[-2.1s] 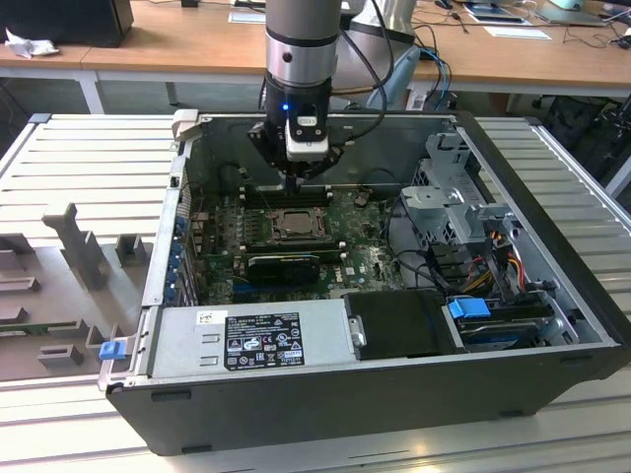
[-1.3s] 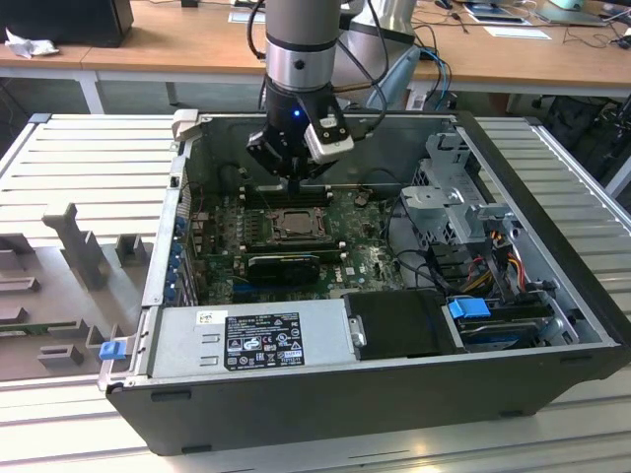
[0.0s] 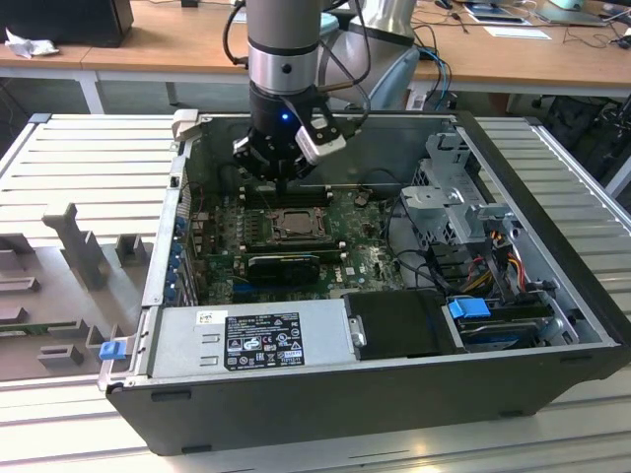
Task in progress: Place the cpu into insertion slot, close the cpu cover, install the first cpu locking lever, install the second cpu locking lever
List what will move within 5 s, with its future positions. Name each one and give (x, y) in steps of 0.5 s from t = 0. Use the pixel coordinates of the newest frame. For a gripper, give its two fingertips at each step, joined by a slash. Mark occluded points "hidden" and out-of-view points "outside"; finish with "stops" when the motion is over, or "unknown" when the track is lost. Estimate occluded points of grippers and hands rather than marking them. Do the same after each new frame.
first cpu locking lever: (266, 201) (266, 201) (266, 201) (266, 201) (267, 201) (269, 200) (270, 200) (278, 199) (292, 200) stops
gripper: (281, 199)/(281, 199) (265, 199)/(264, 199) (255, 197)/(254, 197) (248, 195)/(248, 195) (247, 191)/(247, 191) (247, 189)/(247, 189) (255, 188)/(255, 188) (270, 188)/(269, 188) (278, 188)/(278, 188) stops

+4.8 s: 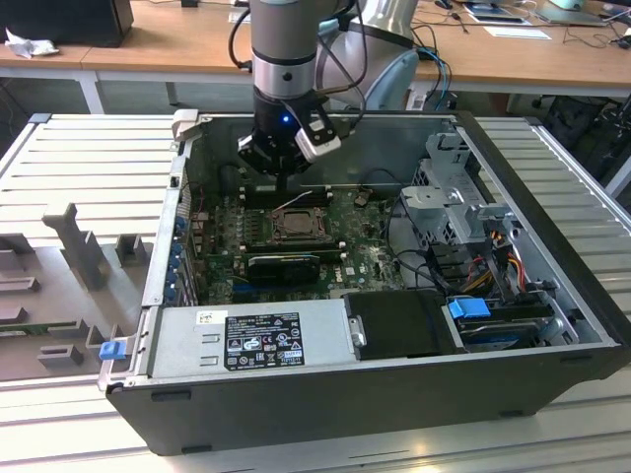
gripper: (281, 192)/(281, 192) (283, 191)/(283, 191) (286, 194)/(286, 194) (291, 196)/(290, 196) (296, 196)/(296, 196) (299, 196)/(298, 196) (301, 197)/(300, 197) (302, 200)/(302, 200) stops

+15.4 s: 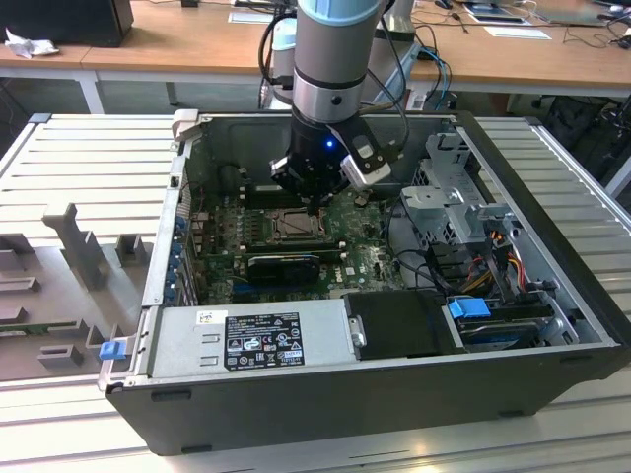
gripper: (313, 213)/(312, 214) (312, 218)/(312, 218) (311, 220)/(311, 220) (311, 221)/(310, 221) (310, 223)/(310, 223) (306, 225)/(306, 225) (299, 227)/(299, 227) (291, 232)/(290, 232) (287, 237)/(286, 237) (279, 239)/(279, 239) (277, 238)/(276, 238)

